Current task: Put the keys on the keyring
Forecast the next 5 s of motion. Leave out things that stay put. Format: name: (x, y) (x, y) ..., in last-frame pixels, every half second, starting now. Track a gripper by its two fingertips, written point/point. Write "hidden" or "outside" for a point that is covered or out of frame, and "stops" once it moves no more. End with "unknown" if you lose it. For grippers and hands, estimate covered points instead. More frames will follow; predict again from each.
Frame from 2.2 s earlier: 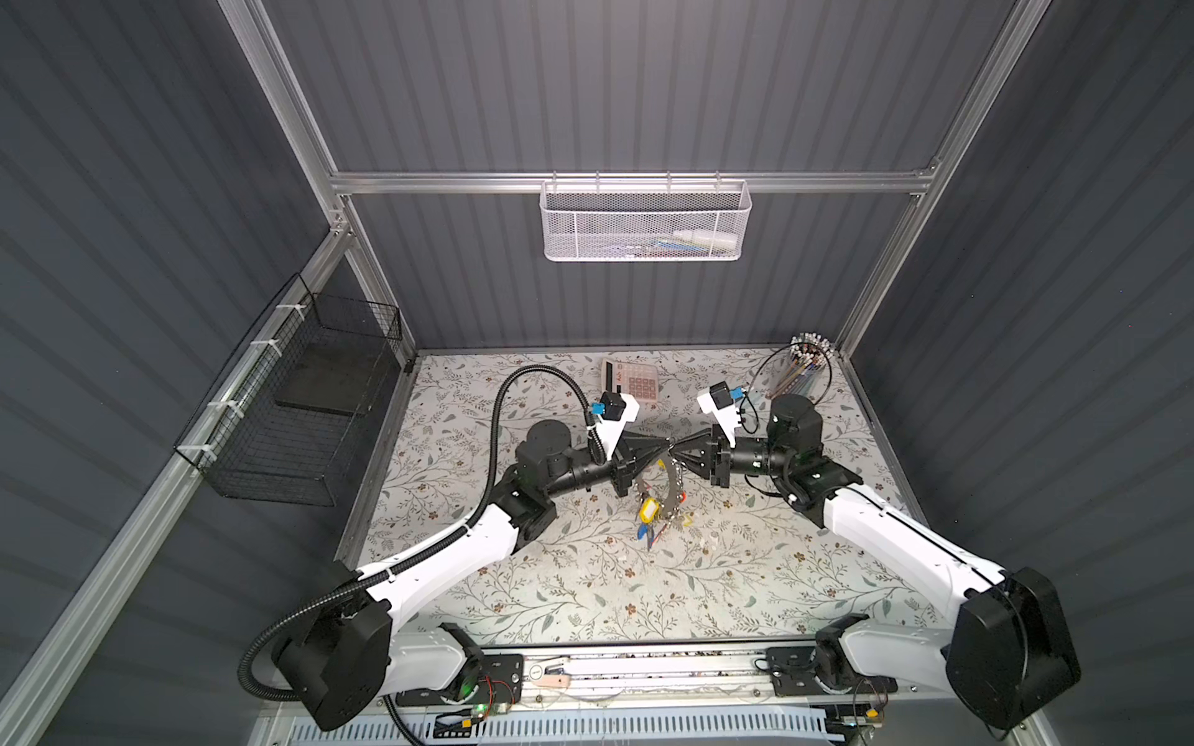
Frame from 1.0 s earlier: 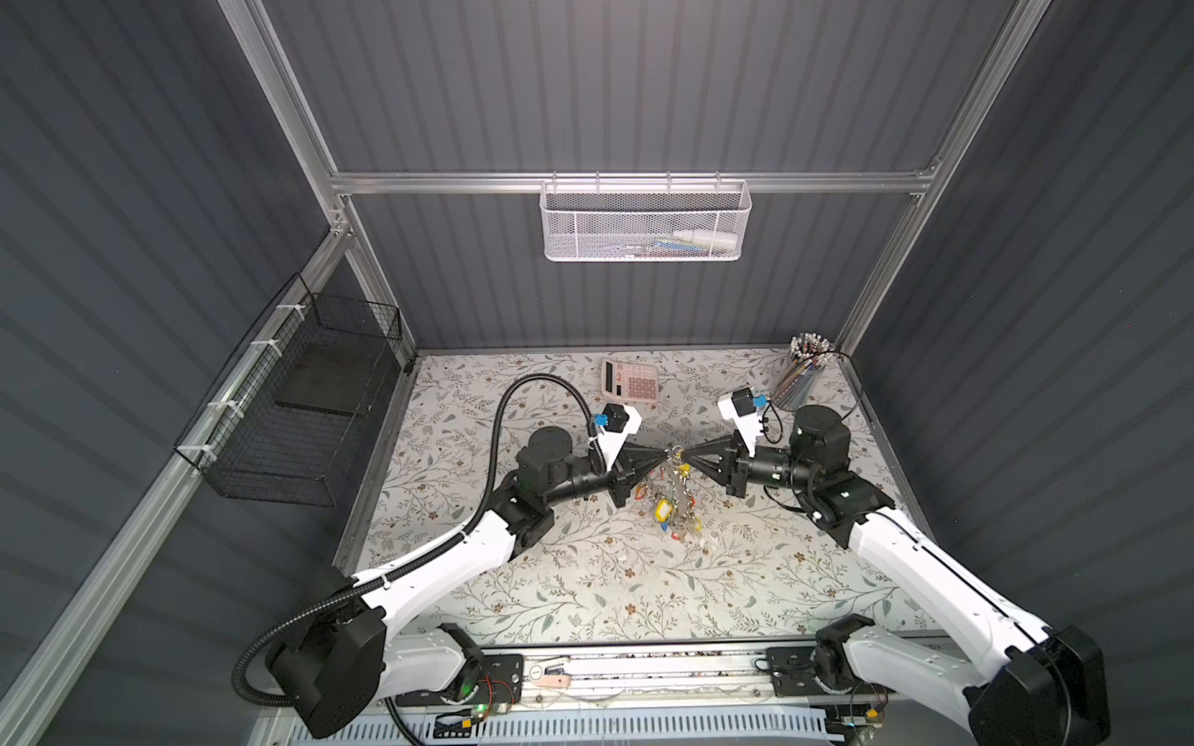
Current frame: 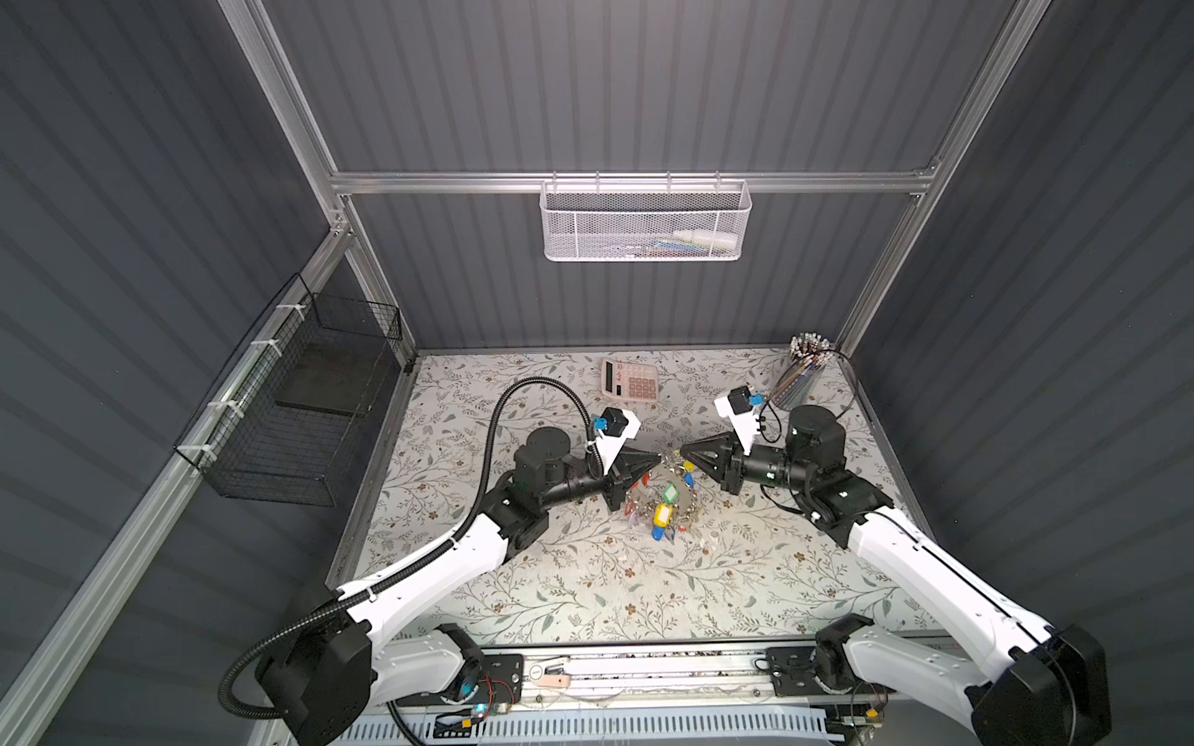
robot's left gripper: (660, 459)/(661, 460) (664, 459)/(665, 459) (675, 449)/(676, 450) (679, 443)/(679, 444) (682, 444)/(682, 445) (683, 446)/(684, 447) (683, 445)/(683, 446) (681, 446)/(682, 446) (652, 433)/(662, 455) (666, 425)/(670, 447) (677, 444)/(678, 456)

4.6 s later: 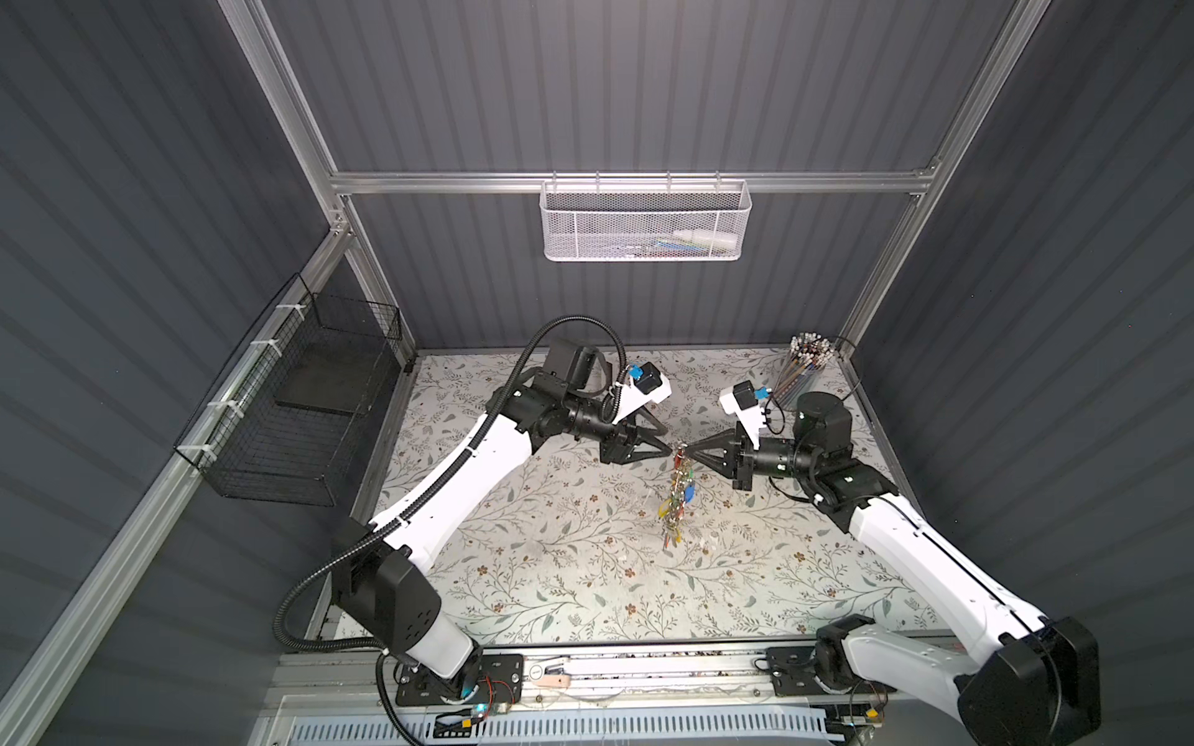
robot's left gripper: (666, 433)/(669, 452) (678, 445)/(679, 455) (681, 451)/(682, 456) (681, 453)/(681, 453) (679, 457)/(679, 458) (684, 456)/(684, 457) (683, 441)/(683, 442) stops

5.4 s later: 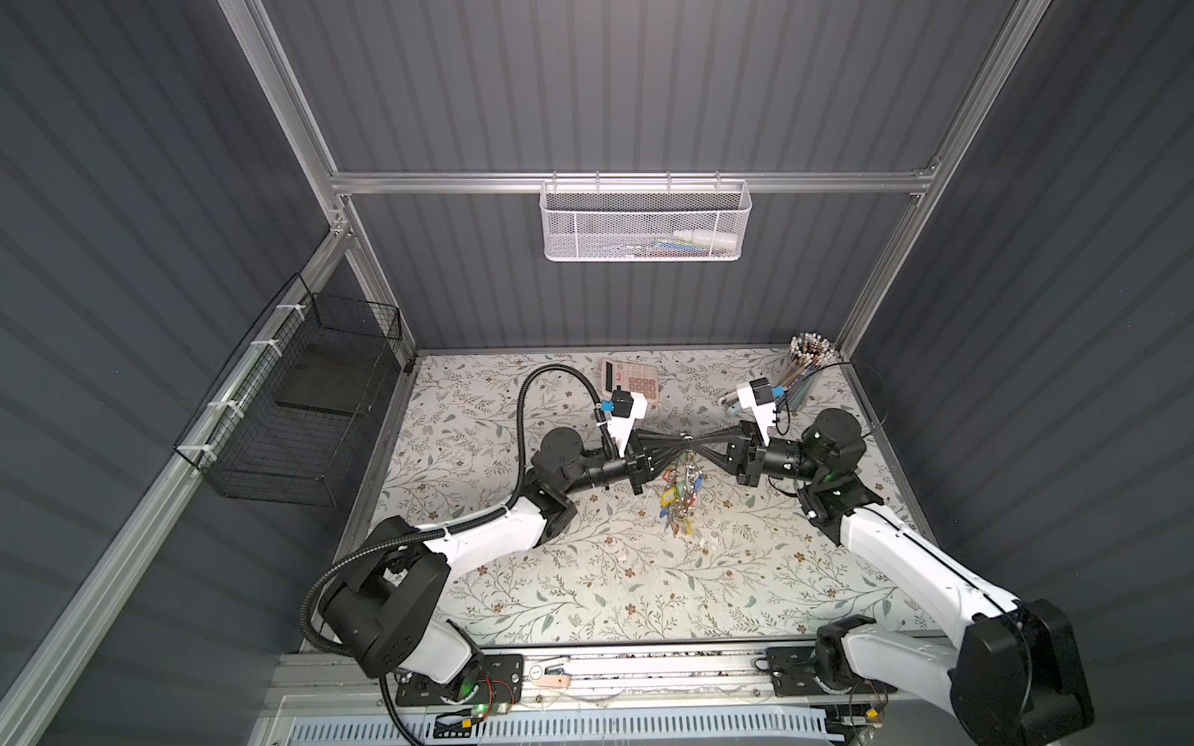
robot's left gripper: (687, 442)/(689, 446) (663, 442)/(675, 463) (667, 441)/(671, 458) (676, 450)/(677, 458) (678, 457)/(679, 460) (678, 459)/(678, 460) (679, 459)/(680, 464) (678, 461)/(678, 462) (676, 473)/(676, 474) (680, 463)/(681, 464) (682, 455)/(682, 455)
robot's right gripper: (690, 444)/(690, 444) (688, 450)/(688, 450) (685, 457)/(685, 457) (684, 459)/(684, 459) (683, 459)/(683, 459) (683, 460)/(683, 460) (683, 460)/(683, 459) (683, 460)/(683, 460) (689, 448)/(691, 441) (694, 466)/(698, 459) (686, 473)/(691, 462)

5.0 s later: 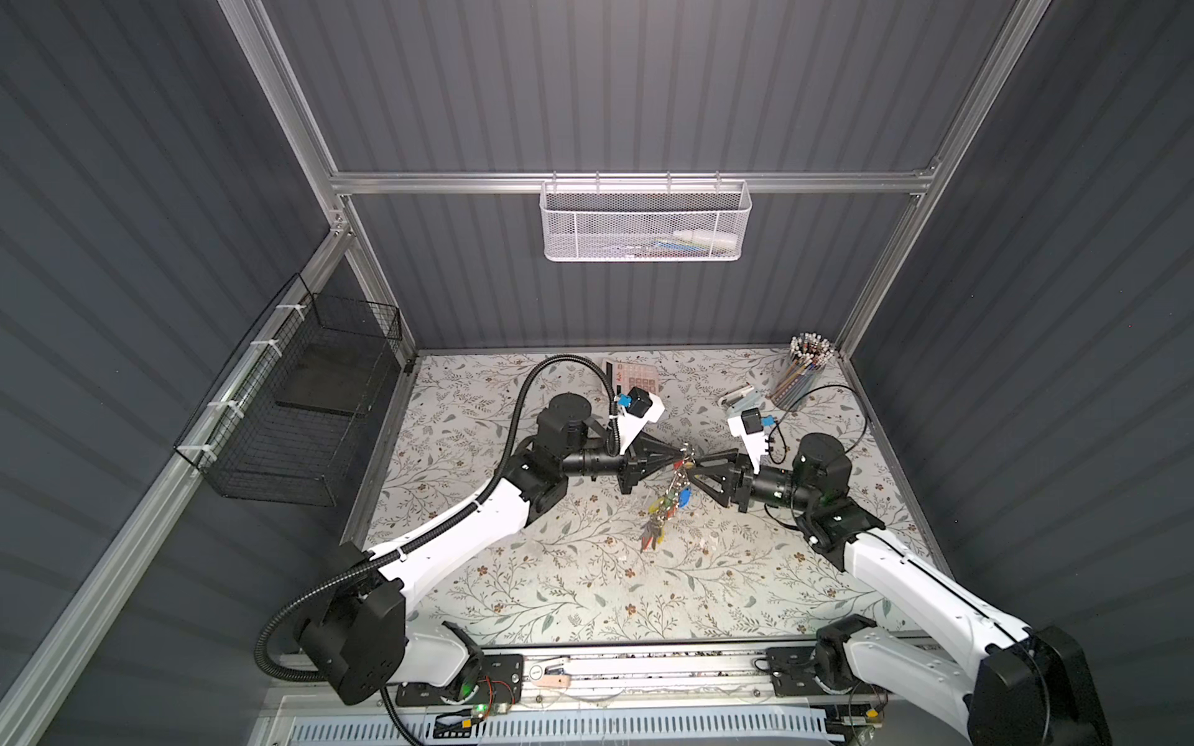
robot's left gripper: (682, 455)/(682, 455) (682, 451)/(682, 451) (676, 453)/(677, 454) (671, 463)/(671, 463) (668, 465)/(668, 466) (668, 465)/(668, 466) (669, 465)/(669, 466) (666, 465)/(667, 466) (663, 463)/(664, 464) (658, 460)/(658, 460) (676, 432)/(676, 433)
robot's right gripper: (686, 473)/(691, 462) (684, 473)/(686, 468) (689, 478)/(691, 474) (690, 475)/(693, 472) (695, 473)/(697, 470) (696, 469)/(698, 466) (693, 465)/(695, 462) (697, 464)/(699, 461) (705, 457)/(712, 451) (713, 461)/(731, 451) (715, 465)/(738, 455)

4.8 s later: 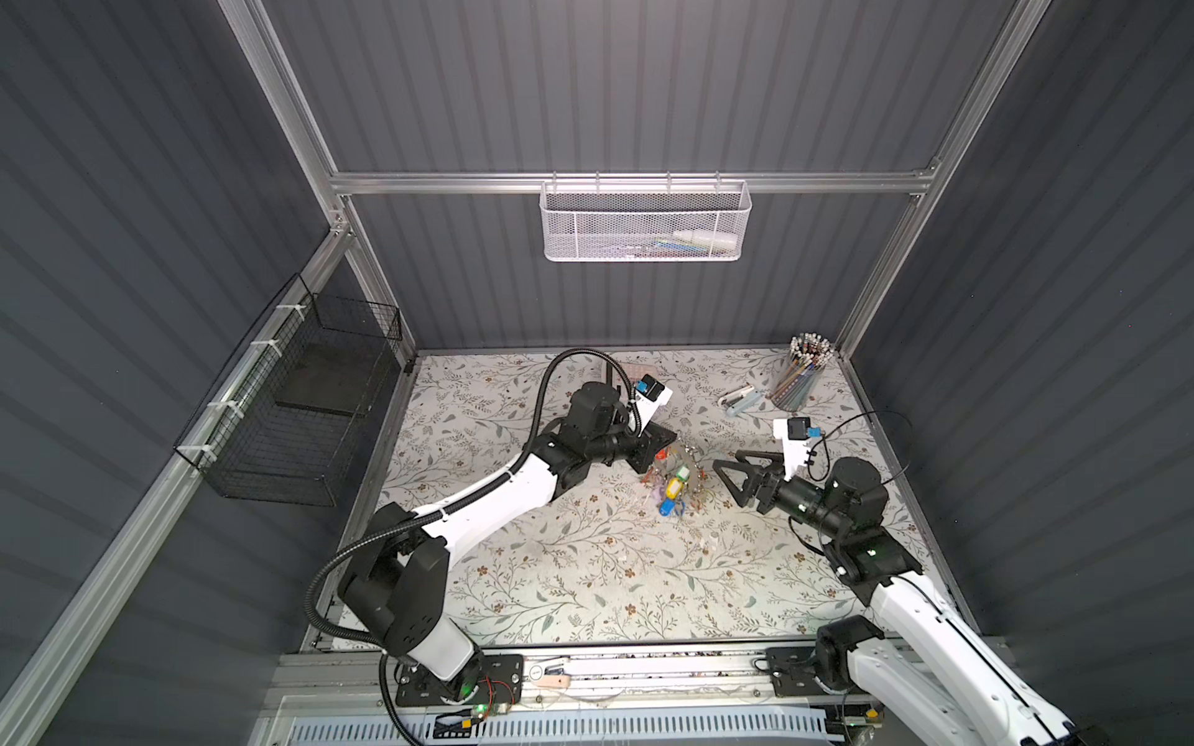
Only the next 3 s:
large keyring with colorful tagged keys: (674, 481) (670, 489) (644, 500) stops
robot's left gripper: (674, 436)/(675, 437) (639, 482)/(646, 486) (577, 448)/(615, 461) (477, 446)/(528, 433) (435, 473)/(480, 457) (452, 461)/(497, 453) (454, 459)/(498, 452)
robot's right gripper: (715, 463)/(736, 453) (716, 466)/(740, 457) (724, 454)/(751, 449) (744, 436)/(779, 442) (788, 448)/(837, 461) (804, 453)/(852, 468) (791, 440)/(837, 450)

